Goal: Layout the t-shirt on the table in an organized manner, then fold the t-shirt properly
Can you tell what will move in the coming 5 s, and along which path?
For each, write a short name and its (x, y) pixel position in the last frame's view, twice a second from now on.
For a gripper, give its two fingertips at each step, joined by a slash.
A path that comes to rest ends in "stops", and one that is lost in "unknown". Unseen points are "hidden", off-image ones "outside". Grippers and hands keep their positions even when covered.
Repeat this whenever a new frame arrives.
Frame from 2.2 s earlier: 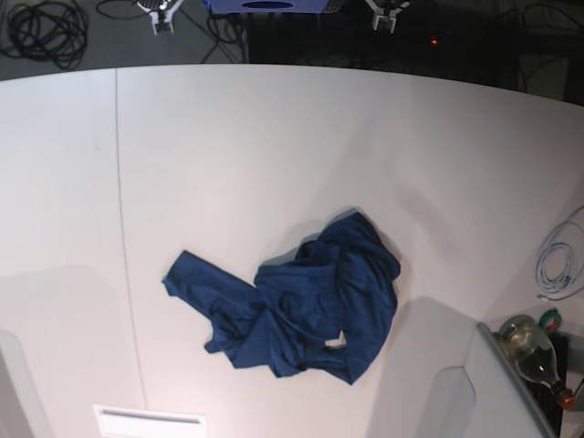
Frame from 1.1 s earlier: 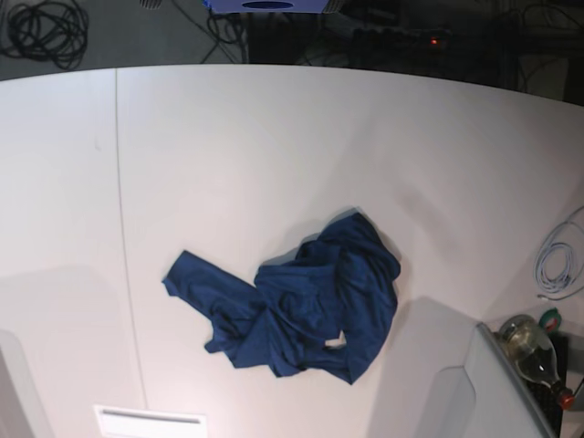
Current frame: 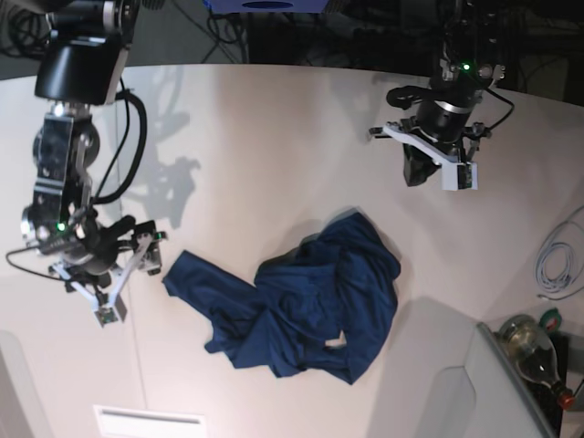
dark blue t-shirt: (303, 305) (303, 305) (304, 301) (294, 287) (276, 266) (277, 267) (272, 265) (271, 259) (269, 251) (243, 215) (227, 201)
robot's left gripper: (409, 178)/(409, 178) (436, 150)/(409, 157) (450, 145)/(423, 152) (380, 183)/(378, 183) (342, 246)/(341, 246) (485, 127)/(484, 127) (484, 150)/(483, 150) (482, 148)/(482, 148) (482, 162)/(481, 163) (451, 185)/(451, 185) (316, 223)/(315, 223)
robot's right gripper: (156, 273)/(114, 283) (182, 277)/(148, 278) (189, 273)/(188, 273) (156, 182)/(155, 183) (129, 159)/(128, 160) (192, 195)/(147, 220) (339, 222)/(302, 259) (342, 240)/(320, 262) (288, 189)/(286, 191) (163, 145)/(159, 147) (141, 198)/(96, 212)

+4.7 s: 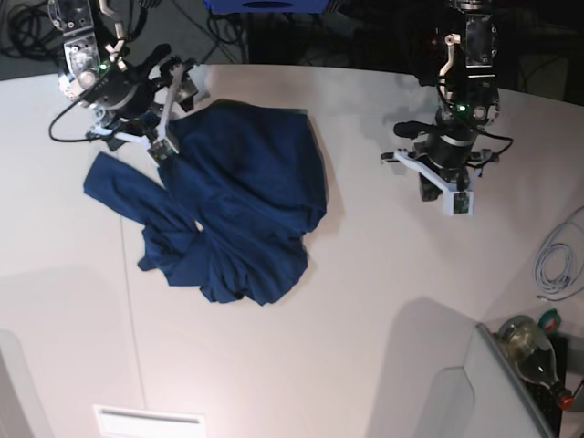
dark blue t-shirt: (228, 201) (226, 201) (248, 189) (267, 184) (282, 189) (297, 193) (301, 192) (301, 189) (285, 195) (230, 218) (208, 226)
robot's left gripper: (423, 196)/(422, 196) (286, 202)/(259, 195) (321, 173)/(312, 170) (327, 156)/(322, 154) (330, 149)/(324, 147) (372, 163)/(367, 162) (372, 162)/(366, 160) (374, 155)/(369, 154) (387, 162)/(356, 156) (452, 151)/(393, 146) (478, 136)/(420, 133)
robot's right gripper: (186, 116)/(149, 138) (130, 234)/(90, 241) (161, 216)/(132, 225) (141, 302)/(140, 303) outside (249, 279)/(208, 304) (324, 208)/(294, 234) (308, 225)/(305, 227) (175, 279)/(172, 281) (109, 331)/(106, 331) (118, 262)/(83, 265)

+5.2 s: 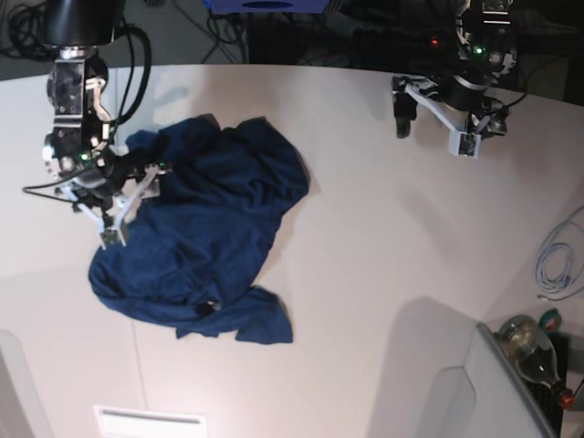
dark blue t-shirt: (203, 228) (198, 229) (178, 237) (151, 251) (151, 251) (149, 250) (132, 238) (127, 230) (126, 224) (129, 221) (131, 219)
robot's left gripper: (460, 140)/(403, 132) (434, 150)/(380, 139) (408, 145)/(408, 145) (411, 144)/(410, 144) (403, 172)/(403, 172) (381, 169)/(380, 169) (391, 164)/(391, 164) (262, 200)/(229, 181) (167, 208)/(136, 173) (265, 234)/(265, 233) (411, 185)/(411, 185)
robot's right gripper: (147, 206)/(112, 210) (134, 182)/(133, 182) (63, 279)/(62, 279) (71, 296)/(29, 299) (105, 204)/(64, 197) (102, 168)/(101, 168) (58, 162)/(57, 162) (68, 139)/(67, 139) (87, 113)/(86, 114) (68, 140)/(39, 144) (112, 238)/(100, 243)

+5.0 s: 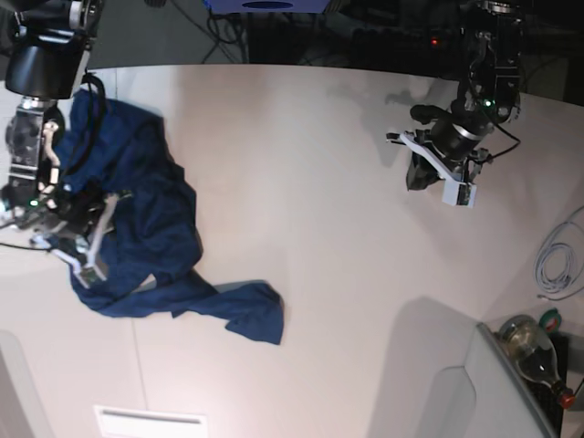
dark blue t-shirt: (131, 219) (154, 219) (177, 215) (200, 210) (224, 206) (214, 215) (212, 216) (221, 231) (238, 253) (254, 267) (248, 264)
robot's left gripper: (411, 185)/(411, 185) (445, 175)/(444, 175) (446, 174)/(446, 174) (442, 167)/(442, 167) (441, 167)/(441, 167) (387, 198)/(386, 198) (327, 251)/(288, 236) (282, 249)/(278, 248) (357, 319)/(352, 318) (373, 325)/(369, 324) (349, 320)/(345, 320)
robot's right gripper: (112, 238)/(100, 243) (233, 208)/(231, 209) (275, 233)/(271, 237) (166, 231)/(130, 244) (125, 249)/(123, 250) (94, 269)/(91, 270) (94, 263)/(91, 264) (82, 259)/(80, 260) (107, 272)/(104, 273) (106, 275)/(103, 277) (104, 263)/(102, 264)

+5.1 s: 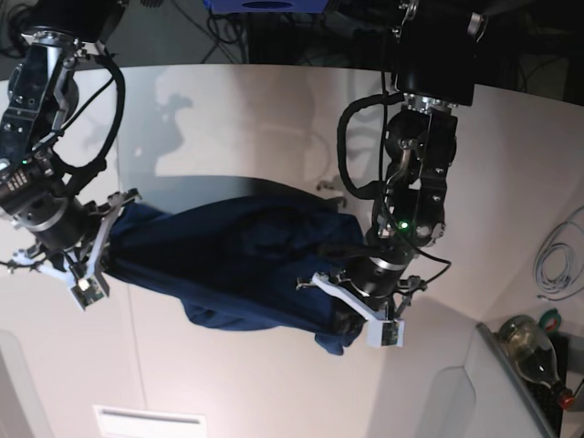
dark blue t-shirt: (247, 263) (251, 264) (254, 265) (240, 263) (228, 262) (228, 262) (234, 251) (246, 238) (256, 233) (263, 233) (276, 236)
robot's left gripper: (344, 327)/(339, 327) (364, 357)/(303, 363) (338, 262)/(282, 254) (381, 195)/(326, 182) (463, 174)/(409, 175) (457, 157)/(457, 157) (457, 152)/(457, 152) (462, 202)/(462, 202) (353, 185)/(353, 185) (377, 184)/(377, 184) (399, 187)/(398, 187)
robot's right gripper: (104, 271)/(101, 272) (102, 265)/(99, 267) (91, 281)/(89, 281) (68, 256)/(63, 256) (221, 212)/(192, 237) (300, 203)/(275, 228) (312, 196)/(310, 198) (375, 123)/(354, 153) (164, 250)/(127, 261) (185, 263)/(153, 275) (176, 284)/(174, 285)

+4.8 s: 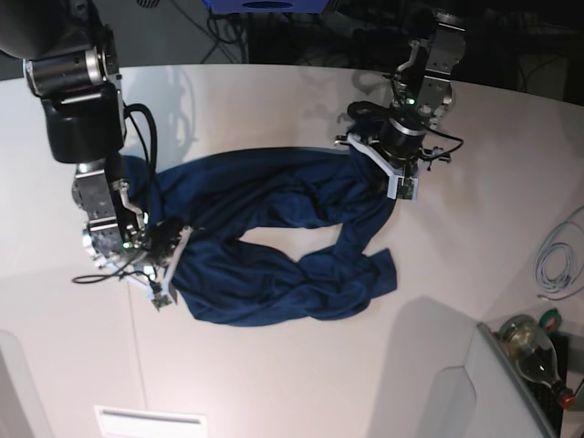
dark blue t-shirt: (264, 234) (296, 240) (292, 203) (282, 223) (271, 243) (261, 263) (262, 263) (261, 260) (252, 247) (251, 231) (254, 233)
robot's left gripper: (378, 184)/(377, 184) (424, 191)/(423, 191) (436, 208)/(436, 208) (443, 206)/(443, 206) (441, 204)/(441, 204) (430, 276)/(430, 276) (476, 220)/(476, 220) (476, 216)/(476, 216) (476, 218)/(476, 218) (479, 213)/(478, 213) (407, 246)/(407, 246)
robot's right gripper: (175, 261)/(172, 262) (179, 248)/(177, 249) (195, 134)/(177, 148) (182, 215)/(178, 217) (204, 234)/(204, 234) (161, 295)/(155, 298) (191, 271)/(167, 282) (177, 278)/(175, 280) (206, 157)/(203, 159) (191, 214)/(154, 234) (133, 201)/(132, 201)

